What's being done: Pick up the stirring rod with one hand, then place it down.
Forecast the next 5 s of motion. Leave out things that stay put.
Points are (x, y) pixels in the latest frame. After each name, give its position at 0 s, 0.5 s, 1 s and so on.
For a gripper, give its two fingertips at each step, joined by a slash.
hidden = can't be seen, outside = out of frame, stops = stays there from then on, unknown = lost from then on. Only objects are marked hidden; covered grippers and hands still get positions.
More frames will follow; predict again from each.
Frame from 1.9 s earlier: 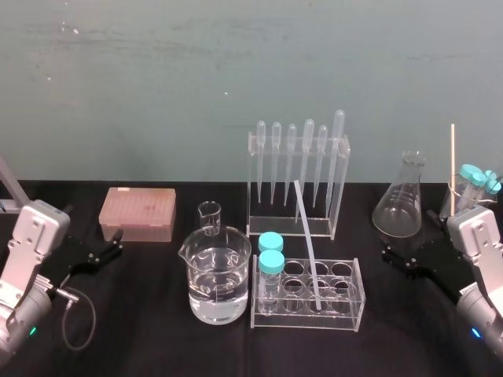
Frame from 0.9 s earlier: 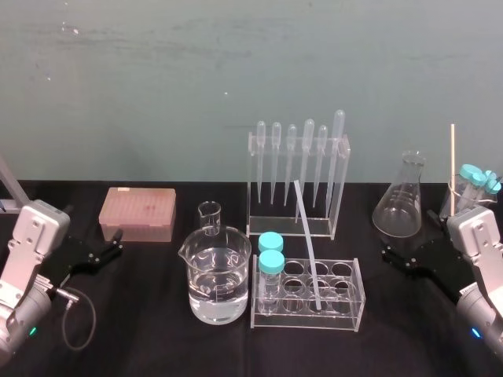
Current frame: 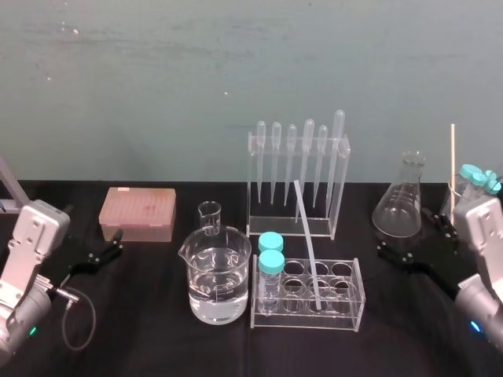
translucent white stirring rod: (309, 245) (309, 245) (309, 245) (309, 245) (309, 245) (309, 245) (310, 243) (313, 229) (325, 194) (337, 158) (342, 144)
robot's right gripper: (377, 232)/(419, 211) (321, 206)/(355, 192) (282, 209)/(316, 197) (279, 209)/(312, 196) (286, 206)/(306, 198) (297, 204)/(301, 202) (300, 203)/(301, 203) (301, 192)/(302, 192) (312, 143)/(313, 143) (338, 105)/(339, 104) (347, 100)/(348, 100)

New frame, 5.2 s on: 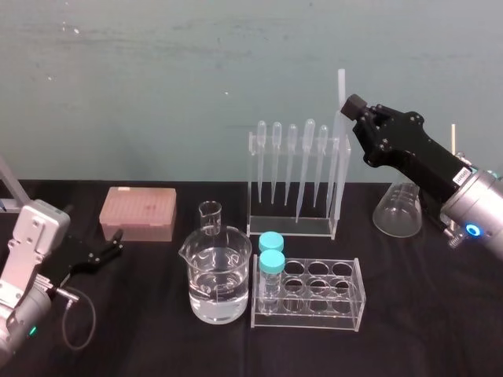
translucent white stirring rod: (343, 145) (339, 147) (335, 153) (335, 154) (337, 154) (338, 155) (336, 165) (328, 199) (321, 210) (316, 213) (315, 217)
robot's right gripper: (346, 100)/(347, 100) (341, 102)/(342, 101) (335, 109)/(336, 108) (336, 112)/(337, 111) (339, 111)/(340, 111) (340, 111)/(341, 111) (338, 119)/(339, 118) (327, 161)/(328, 160) (319, 175)/(320, 174) (311, 174)/(312, 173) (312, 183)/(313, 182)

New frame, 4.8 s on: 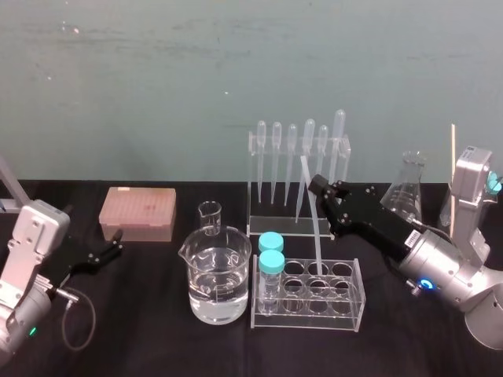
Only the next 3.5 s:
translucent white stirring rod: (314, 215) (315, 221) (313, 227) (312, 232) (308, 240) (303, 247) stops
robot's right gripper: (311, 180)/(312, 179) (312, 187)/(313, 186) (311, 192)/(312, 192) (308, 201)/(309, 201) (306, 202)/(309, 199) (297, 205)/(312, 193) (325, 191)/(358, 175) (379, 214)/(421, 206)

